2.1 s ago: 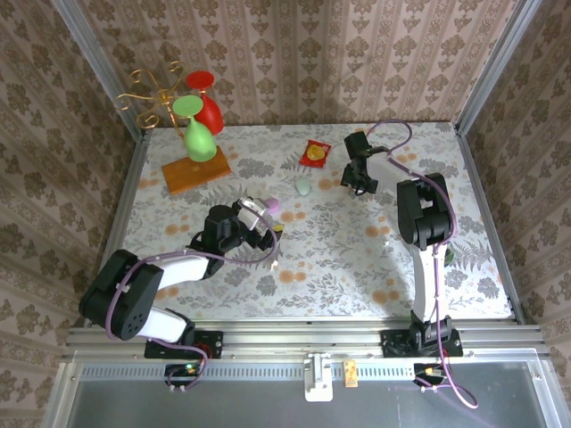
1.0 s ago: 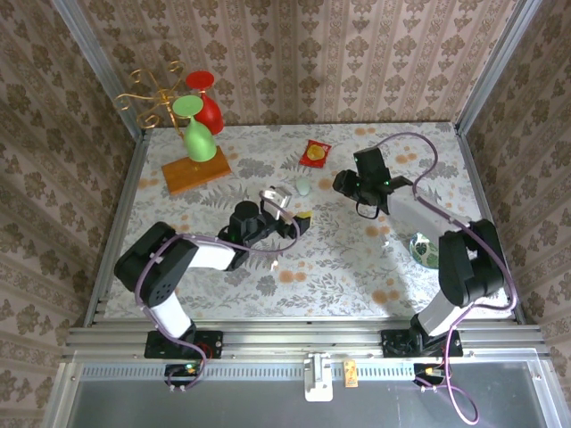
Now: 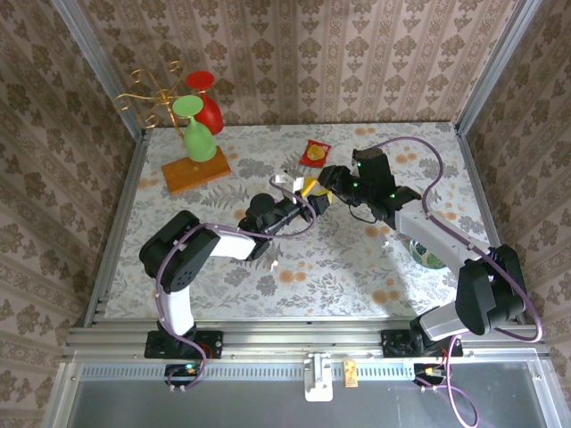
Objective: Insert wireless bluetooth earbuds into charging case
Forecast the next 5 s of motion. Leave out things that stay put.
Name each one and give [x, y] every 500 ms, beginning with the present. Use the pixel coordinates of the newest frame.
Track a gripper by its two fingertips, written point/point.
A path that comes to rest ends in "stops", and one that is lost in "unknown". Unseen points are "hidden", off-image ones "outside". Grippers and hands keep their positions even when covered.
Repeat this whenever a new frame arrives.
left gripper: [331, 192]/[316, 180] [327, 185]/[315, 176] [323, 179]/[314, 172] [319, 170]/[312, 166] [322, 165]/[316, 161] [323, 164]/[317, 159] [321, 163]/[316, 158] [320, 163]/[315, 159] [318, 166]/[314, 161] [316, 168]/[312, 163] [317, 169]/[309, 164]
right gripper: [321, 183]/[327, 176] [326, 181]/[330, 174] [331, 179]/[333, 172] [332, 172]/[335, 166] [327, 172]/[329, 161] [324, 168]/[325, 160] [322, 167]/[324, 161] [321, 168]/[323, 162] [319, 170]/[322, 165] [318, 173]/[321, 167] [316, 177]/[319, 172]

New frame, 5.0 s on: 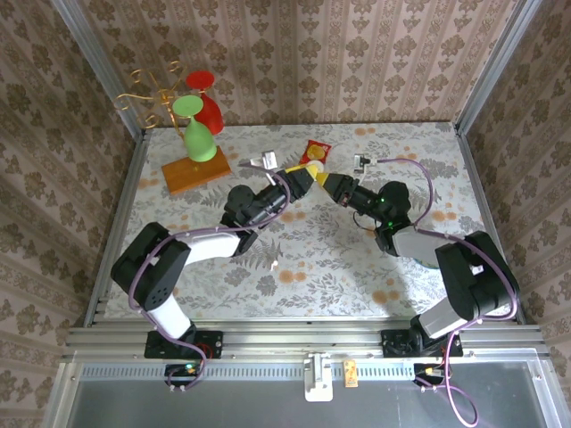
white charging case: [315, 169] [319, 187] [312, 209] [306, 208] [302, 208] [300, 208] [299, 210] stops
left gripper: [317, 169]/[309, 164] [312, 195]/[299, 177] [308, 218]/[300, 193] [307, 216]/[299, 199] [307, 216]/[298, 203] [306, 215]/[297, 204] [305, 218]/[296, 206] stops
right gripper: [316, 177]/[319, 172] [319, 193]/[322, 189] [315, 212]/[319, 208] [309, 213]/[313, 207] [306, 214]/[310, 206] [304, 212]/[310, 201] [304, 204]/[314, 188] [312, 199]/[327, 182] [355, 204]/[367, 190] [371, 230]/[382, 221] [374, 239]/[391, 238]

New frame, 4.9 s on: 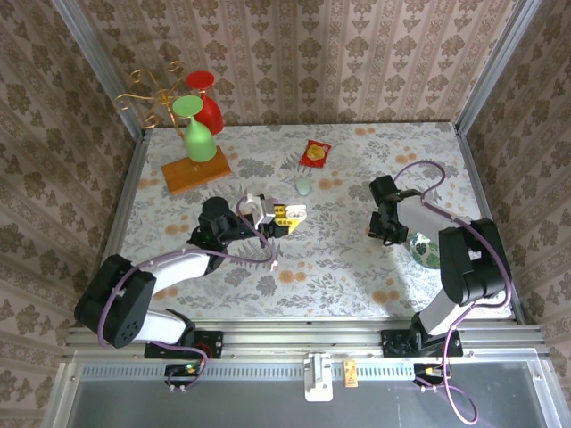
white charging case: [296, 212] [296, 212] [294, 211] [287, 207] stops
white earbud: [386, 243] hidden hidden [338, 250] [338, 249] [337, 248] [337, 248] [337, 248] [337, 248] [339, 247] hidden
left gripper: [302, 219]/[293, 209] [302, 219]/[293, 209] [299, 218]/[290, 207] [293, 215]/[284, 205] stops
right gripper: [374, 238]/[392, 237] [377, 243]/[389, 242] [363, 246]/[372, 244] [340, 248]/[351, 246] [332, 245]/[350, 241] [331, 245]/[349, 242] [331, 248]/[343, 245] [332, 249]/[341, 247] [333, 249]/[340, 247] [335, 246]/[342, 244] [325, 226]/[330, 223]

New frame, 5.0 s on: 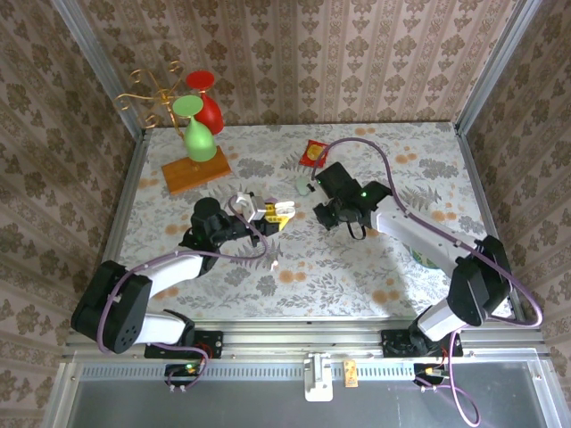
white charging case: [285, 209] [285, 205] [285, 204] [285, 203] [284, 201] [284, 200] [284, 199] stops
left gripper: [290, 217]/[282, 207] [290, 213]/[282, 204] [290, 213]/[282, 203] [289, 212]/[282, 203] [289, 210]/[282, 201] [289, 209]/[281, 200] [288, 208]/[281, 199] [289, 207]/[281, 198] stops
right gripper: [325, 226]/[330, 223] [306, 217]/[311, 213] [291, 211]/[295, 208] [286, 208]/[290, 205] [285, 207]/[289, 203] [284, 206]/[288, 202] [283, 204]/[287, 200] [284, 201]/[287, 197] [283, 201]/[286, 197] [287, 200]/[290, 195] [295, 198]/[297, 194]

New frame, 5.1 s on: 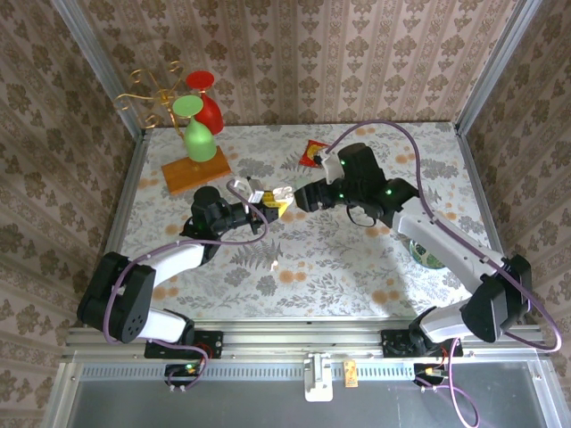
white charging case: [283, 194] [282, 194] [282, 193] [266, 187] stops
white earbud: [286, 194] [286, 194] [285, 193] [269, 187] stops
white earbud: [274, 265] [274, 265] [274, 265] [274, 265] [274, 265] [274, 265] [274, 265] [274, 265] [274, 265] [289, 260] [315, 268]
left gripper: [288, 202]/[280, 194] [288, 202]/[280, 194] [287, 202]/[279, 193] [273, 195]/[263, 187] stops
right gripper: [296, 198]/[299, 193] [297, 200]/[300, 195] [298, 202]/[301, 197] [291, 233]/[296, 230] [277, 253]/[288, 250] [272, 262]/[284, 259] [271, 265]/[280, 263] [272, 266]/[278, 263] [273, 265]/[278, 262] [287, 259]/[294, 258] [313, 267]/[320, 265]

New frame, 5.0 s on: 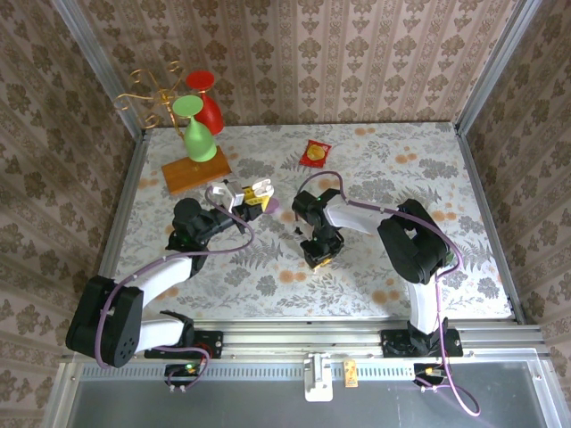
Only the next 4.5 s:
white charging case: [262, 188] [261, 187] [261, 187] [261, 187] [261, 186] [264, 189] [271, 191] [275, 192] stops
left gripper: [269, 196]/[260, 188] [269, 195]/[259, 187] [269, 195]/[259, 187] [269, 195]/[259, 187] [269, 195]/[259, 186] [271, 197]/[261, 189] [278, 199]/[269, 191] [282, 200]/[273, 192] stops
right gripper: [313, 267]/[320, 265] [314, 261]/[327, 259] [312, 265]/[325, 264] [312, 267]/[323, 267] [314, 267]/[322, 267] [314, 245]/[320, 244] [298, 221]/[303, 218] [289, 210]/[293, 206] [281, 202]/[285, 198] [278, 199]/[282, 194]

